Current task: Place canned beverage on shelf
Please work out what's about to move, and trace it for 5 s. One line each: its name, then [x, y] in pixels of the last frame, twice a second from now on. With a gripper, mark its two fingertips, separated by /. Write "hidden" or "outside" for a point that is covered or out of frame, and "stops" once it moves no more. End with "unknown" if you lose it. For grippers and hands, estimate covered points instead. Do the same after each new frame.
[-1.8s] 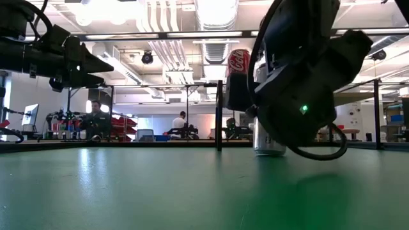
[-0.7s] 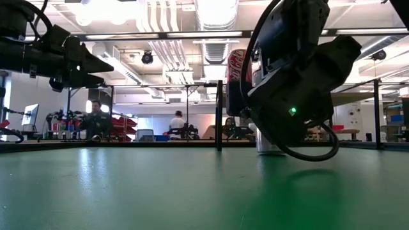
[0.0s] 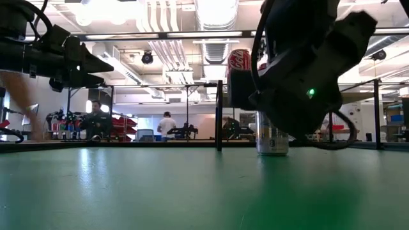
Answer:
silver Celsius can: [272, 112] [272, 112] [272, 112] [274, 112] [278, 108] [290, 87] [303, 68] [318, 62] [330, 55] [336, 50] [338, 53]
robot's right gripper: [246, 111]/[281, 113] [248, 94]/[284, 97] [251, 79]/[287, 83] [252, 77]/[287, 82] [259, 81]/[284, 83] [271, 64]/[295, 68] [281, 42]/[304, 47] [301, 38]/[321, 43] [307, 30]/[325, 35] [317, 28]/[335, 32] [319, 31]/[338, 33]

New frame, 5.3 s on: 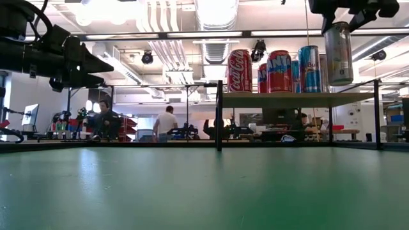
silver Celsius can: [339, 54] [340, 60] [336, 63] stops
robot's right gripper: [323, 33]/[342, 34] [326, 40]/[346, 39] [322, 44]/[342, 42] [325, 45]/[346, 44] [326, 47]/[346, 46] [326, 46]/[346, 45] [324, 47]/[344, 46] [319, 46]/[348, 45] [319, 45]/[349, 45] [319, 36]/[350, 39] [321, 21]/[359, 29]

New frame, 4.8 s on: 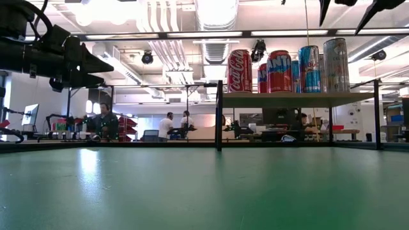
robot's right gripper: [318, 26]/[352, 33] outside/[323, 22] outside/[290, 10] [259, 7]/[259, 34] [259, 42]/[253, 64] [263, 56]/[259, 78] [262, 31]/[252, 49] [283, 34]/[274, 51] [309, 32]/[298, 48] [322, 43]/[311, 56] [346, 37]/[327, 50]

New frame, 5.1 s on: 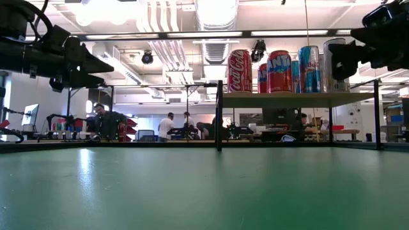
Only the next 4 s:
robot's right gripper: [349, 37]/[329, 51] [340, 47]/[323, 59] stops

